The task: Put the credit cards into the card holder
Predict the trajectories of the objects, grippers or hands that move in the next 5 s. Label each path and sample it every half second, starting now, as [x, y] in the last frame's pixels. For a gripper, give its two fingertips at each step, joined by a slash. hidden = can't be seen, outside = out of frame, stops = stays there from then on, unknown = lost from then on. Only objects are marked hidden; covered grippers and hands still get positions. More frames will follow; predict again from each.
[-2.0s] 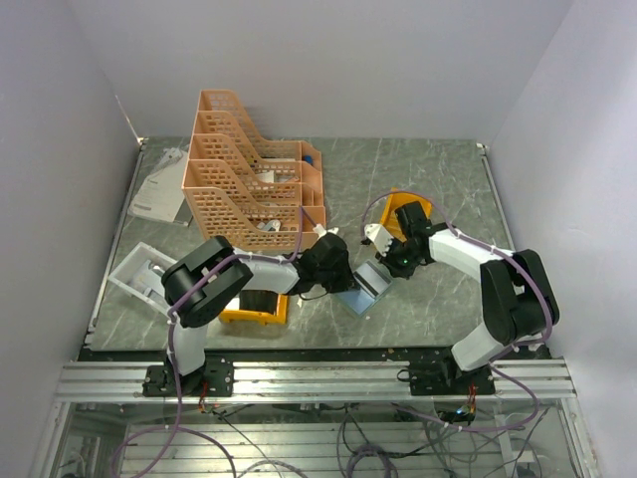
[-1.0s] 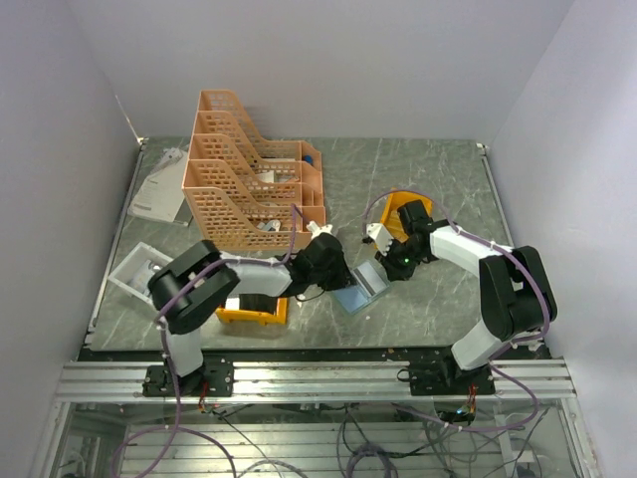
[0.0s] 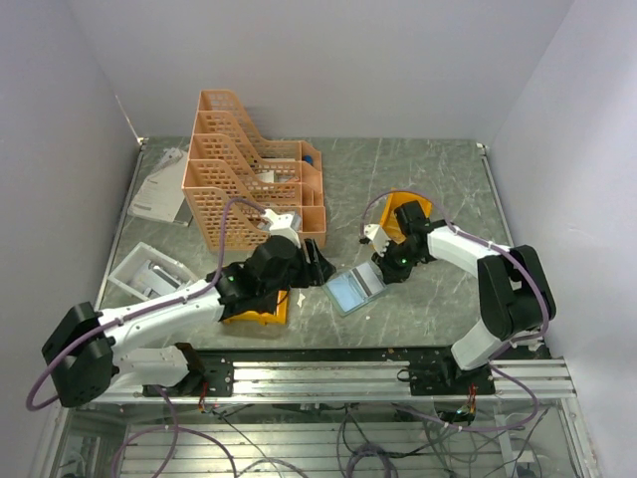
green card holder with blue lining: [355, 288] [355, 287] [354, 287] [354, 286] [361, 281] [361, 278] stops
robot's left gripper: [317, 269]/[334, 268] [320, 305]/[334, 301] [324, 304]/[339, 297] [326, 297]/[339, 292] [348, 285]/[361, 282] [352, 281]/[365, 279] [350, 281]/[360, 280] [350, 282]/[360, 280] [351, 284]/[359, 283] [356, 280]/[364, 279] [358, 279]/[363, 278]
robot's right gripper: [384, 282]/[385, 279] [381, 282]/[382, 280] [380, 283]/[381, 280] [378, 283]/[379, 281] [374, 285]/[374, 283] [381, 278]/[383, 274] [384, 288]/[384, 263] [373, 282]/[372, 260] [369, 272]/[370, 260] [373, 263]/[375, 256] [373, 257]/[374, 254]

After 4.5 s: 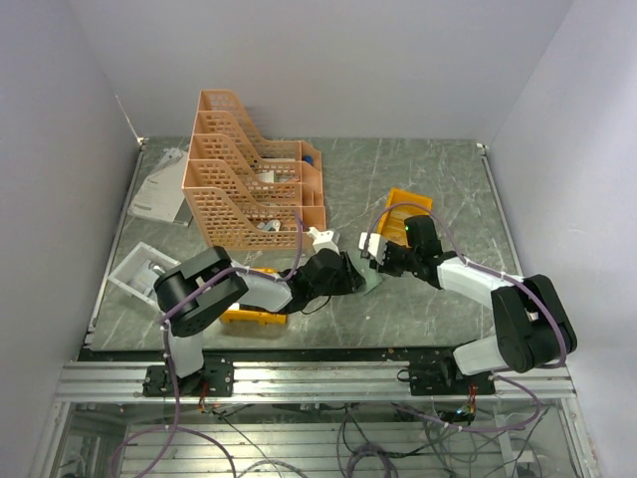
robot's left gripper: [355, 280]/[364, 279] [358, 279]/[363, 278] [359, 278]/[362, 277] [359, 278]/[363, 278] [353, 263]/[354, 263] [361, 266]/[361, 266] stops
robot's right gripper: [373, 264]/[374, 257] [374, 258]/[375, 254] [372, 260]/[373, 257] [377, 257]/[378, 256] [374, 253]/[375, 252] [372, 255]/[372, 254] [371, 263]/[371, 262] [370, 266]/[370, 265] [367, 267]/[367, 266] stops

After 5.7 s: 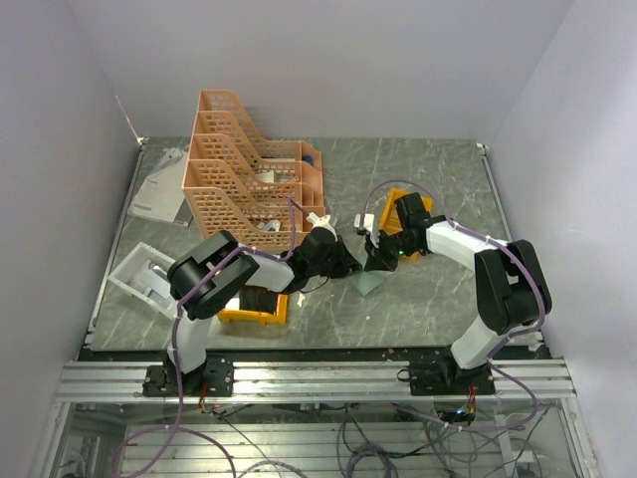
robot's right gripper: [365, 270]/[365, 269] [365, 272]/[365, 271] [366, 274]/[366, 272] [368, 275]/[368, 274] [367, 275]/[367, 274] [366, 275]/[366, 274] [366, 275]/[366, 273] [367, 274]/[367, 273] [370, 273]/[371, 267] [374, 271]/[378, 254] [367, 271]/[371, 258]

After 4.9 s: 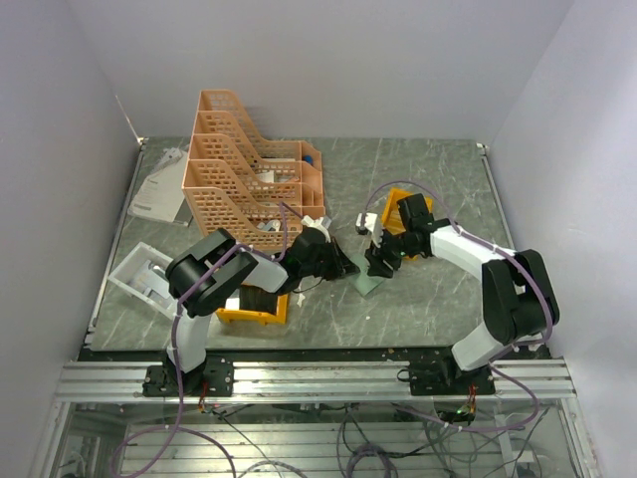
robot's left gripper: [358, 271]/[358, 271] [359, 271]/[359, 271] [359, 271]/[359, 271] [359, 271]/[359, 271] [359, 271]/[359, 271] [359, 271]/[359, 271] [359, 272]/[359, 272] [359, 272]/[359, 272] [359, 272]/[359, 272] [343, 265]/[345, 264] [309, 185]/[338, 190]
robot's right gripper: [368, 273]/[372, 259] [368, 267]/[369, 264] [365, 269]/[366, 267] [366, 270]/[366, 268] [367, 271]/[367, 269] [366, 272]/[366, 270] [366, 274]/[365, 272] [366, 276]/[366, 274] [366, 278]/[365, 273] [373, 265]/[376, 240] [391, 198]/[418, 163]

